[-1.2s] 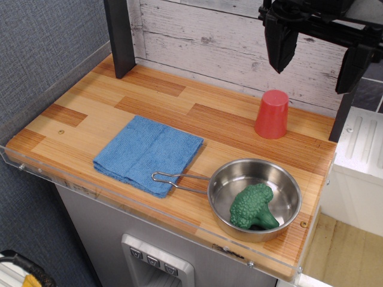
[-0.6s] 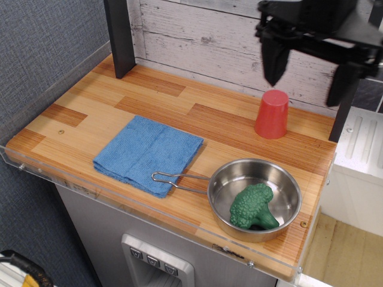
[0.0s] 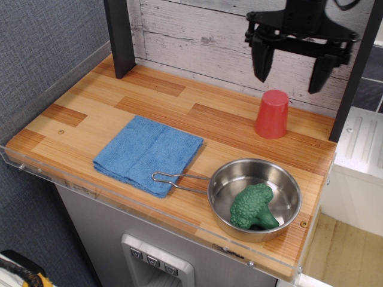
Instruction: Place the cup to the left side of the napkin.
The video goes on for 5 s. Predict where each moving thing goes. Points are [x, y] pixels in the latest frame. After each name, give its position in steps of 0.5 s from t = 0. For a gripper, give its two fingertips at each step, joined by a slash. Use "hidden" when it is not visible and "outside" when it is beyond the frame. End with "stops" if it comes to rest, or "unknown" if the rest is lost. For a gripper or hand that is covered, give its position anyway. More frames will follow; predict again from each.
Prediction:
red plastic cup: [272, 115] [272, 115] [272, 115] [272, 115] [272, 115] [249, 102] [227, 90] [192, 80] [126, 85] [83, 106] [60, 118]
black robot gripper: [262, 82]/[312, 93] [260, 84]/[305, 97] [257, 90]/[298, 106] [254, 97]/[294, 112] [252, 104]/[292, 119] [230, 93]/[268, 105] [207, 82]/[244, 91] [173, 74]/[209, 79] [105, 82]/[143, 82] [61, 105]/[100, 102] [39, 120]/[77, 114]

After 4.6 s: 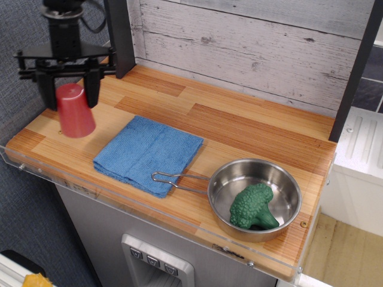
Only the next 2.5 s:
red plastic cup: [75, 111] [61, 120] [61, 128] [62, 133] [62, 135] [63, 136]
black robot gripper: [53, 110]/[92, 107] [39, 121]/[77, 115] [37, 130]/[77, 123] [36, 119]/[79, 112] [36, 93]/[83, 88] [36, 73]/[86, 69]

